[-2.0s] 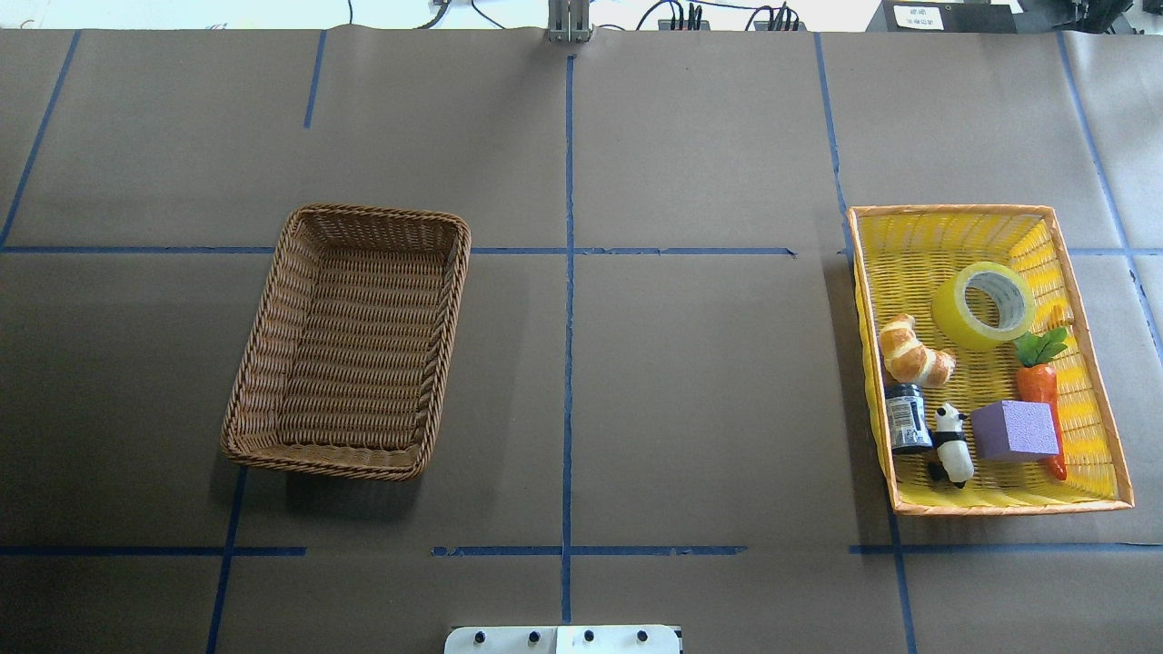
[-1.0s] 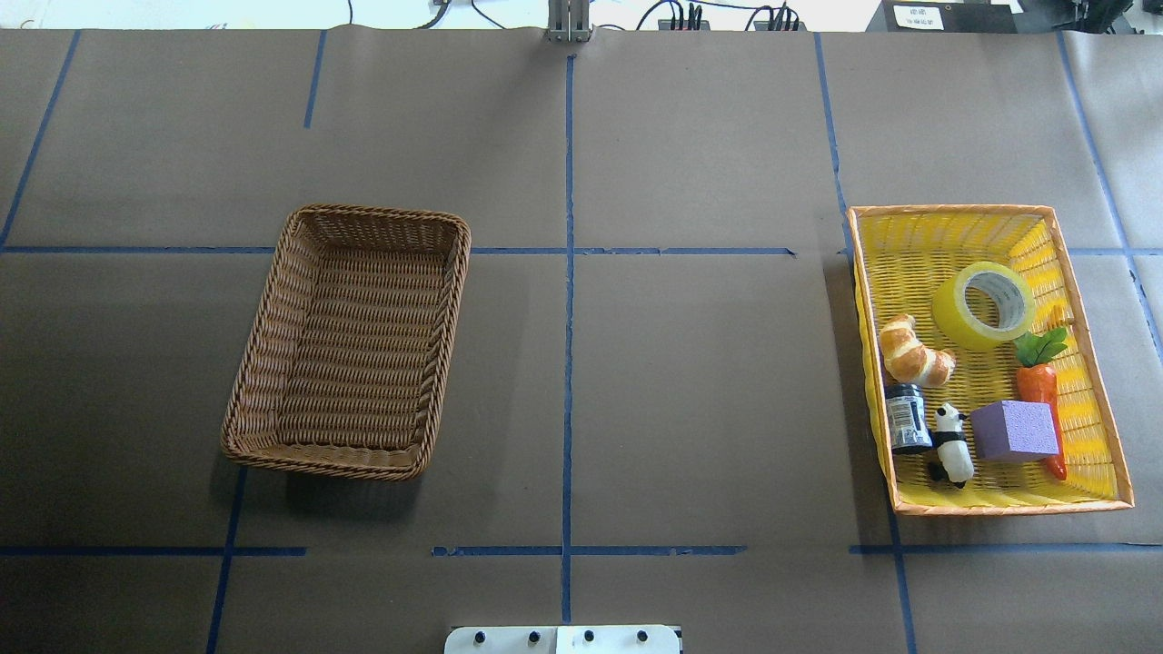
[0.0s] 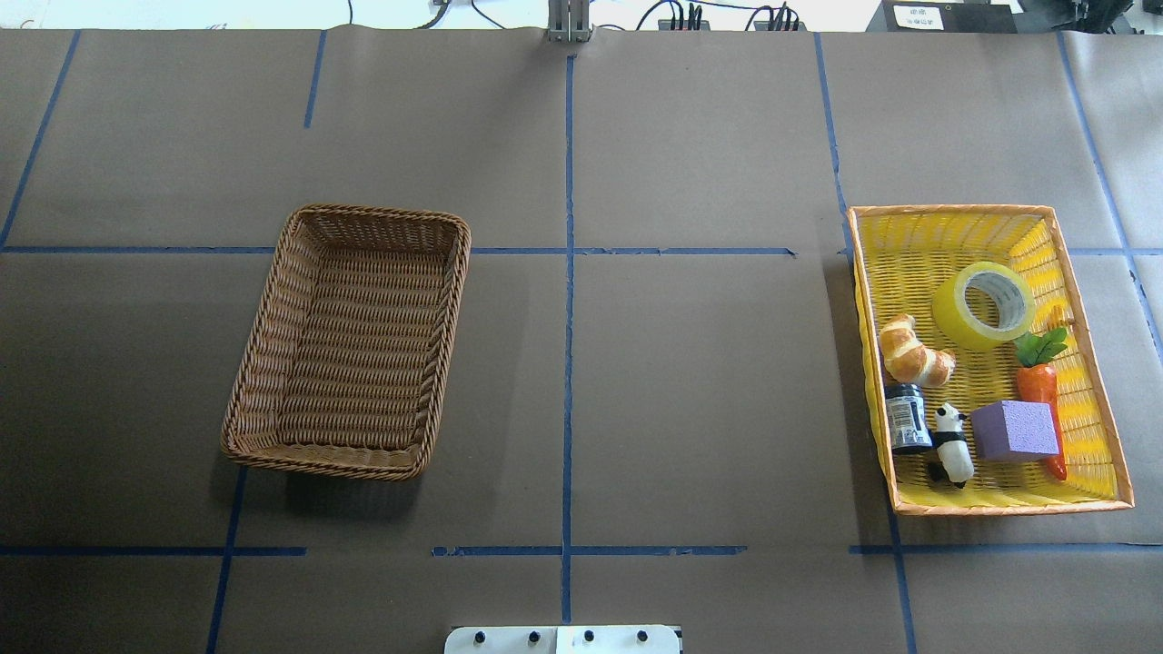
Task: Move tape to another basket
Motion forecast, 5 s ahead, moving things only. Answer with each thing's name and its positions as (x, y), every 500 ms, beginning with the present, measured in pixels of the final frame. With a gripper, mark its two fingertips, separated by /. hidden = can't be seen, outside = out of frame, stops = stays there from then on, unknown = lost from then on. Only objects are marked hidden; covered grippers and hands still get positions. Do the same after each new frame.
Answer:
yellow tape roll: (983, 305) (983, 305) (983, 305) (983, 305) (983, 306) (980, 305) (965, 282) (928, 238) (867, 241) (772, 293) (710, 316)
robot's left gripper: outside outside outside outside outside outside outside outside outside (84, 204)/(124, 174) (232, 199)/(270, 160)
robot's right gripper: outside (1083, 285)/(1143, 270) (1003, 289)/(1060, 277) (996, 299)/(1046, 288) (993, 304)/(1035, 295) (1003, 302)/(1014, 299) (992, 260)/(1003, 258) (955, 242)/(967, 244) (853, 273)/(863, 280) (761, 333)/(769, 342) (717, 358)/(725, 367)

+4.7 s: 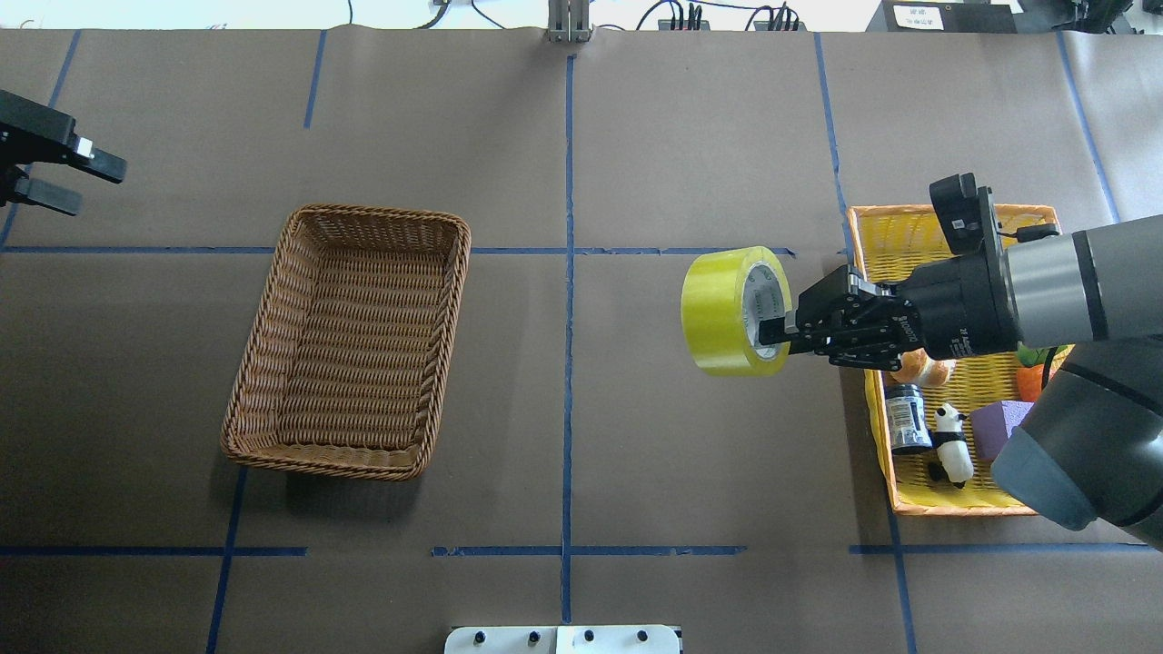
yellow tape roll: (738, 312) (694, 318) (650, 323) (624, 310) (612, 329) (601, 344) (590, 356) (582, 351) (573, 346) (564, 342) (489, 299)
robot's left gripper: (129, 199)/(169, 168) (295, 210)/(328, 160) (411, 248)/(416, 166) (506, 312)/(498, 225) (547, 340)/(530, 250) (560, 335)/(543, 242) (579, 335)/(566, 254) (589, 322)/(585, 283) (580, 308)/(580, 307) (544, 283)/(544, 283) (475, 256)/(475, 256)
robot's right gripper: (743, 348)/(751, 357) (699, 357)/(707, 366) (667, 348)/(671, 360) (641, 345)/(644, 359) (631, 364)/(634, 378) (615, 386)/(617, 400) (608, 393)/(610, 407) (606, 393)/(608, 408) (616, 368)/(626, 428) (644, 346)/(652, 417) (726, 278)/(729, 349)

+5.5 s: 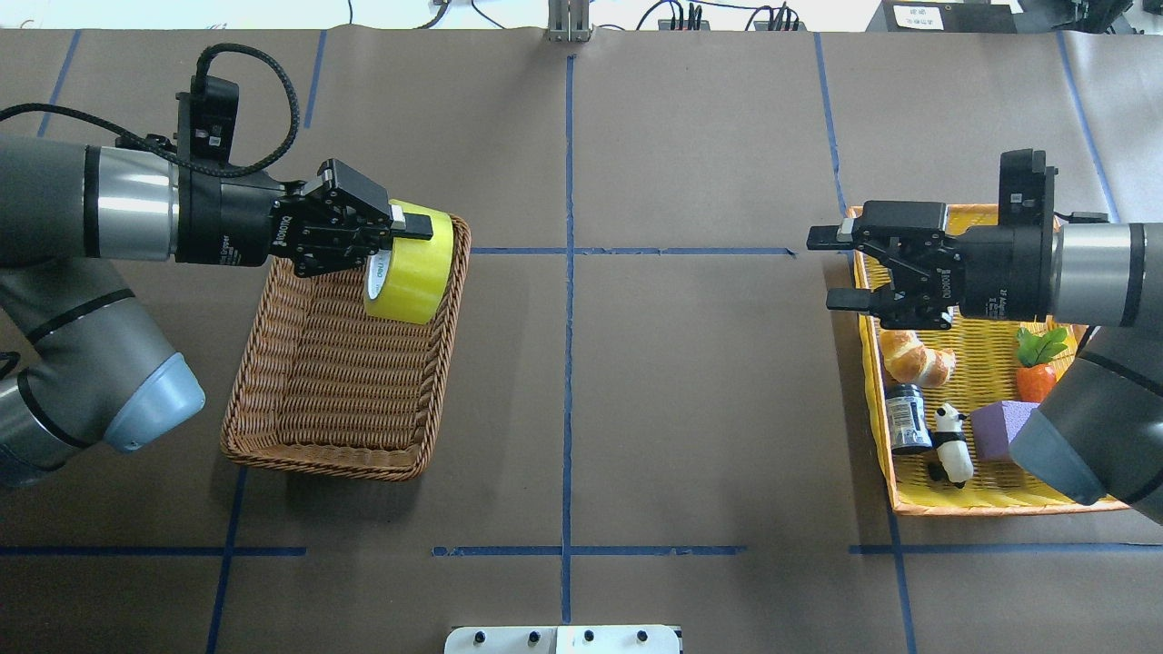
yellow tape roll: (409, 263) (370, 271) (336, 295) (336, 328) (340, 338) (343, 344) stops
robot's left gripper: (431, 236)/(431, 236) (397, 249)/(397, 248) (374, 297)/(375, 297) (378, 318)/(379, 318) (384, 324)/(384, 324) (387, 340)/(387, 340) (376, 339)/(398, 335) (280, 280)/(358, 274) (34, 214)/(123, 238) outside outside
robot's right gripper: (806, 239)/(822, 295) (873, 220)/(908, 261) (914, 227)/(965, 249) (949, 237)/(1012, 243) (997, 240)/(1068, 232) (995, 243)/(1065, 232) (991, 244)/(1061, 233) (1016, 234)/(1089, 226) (1143, 214)/outside outside outside

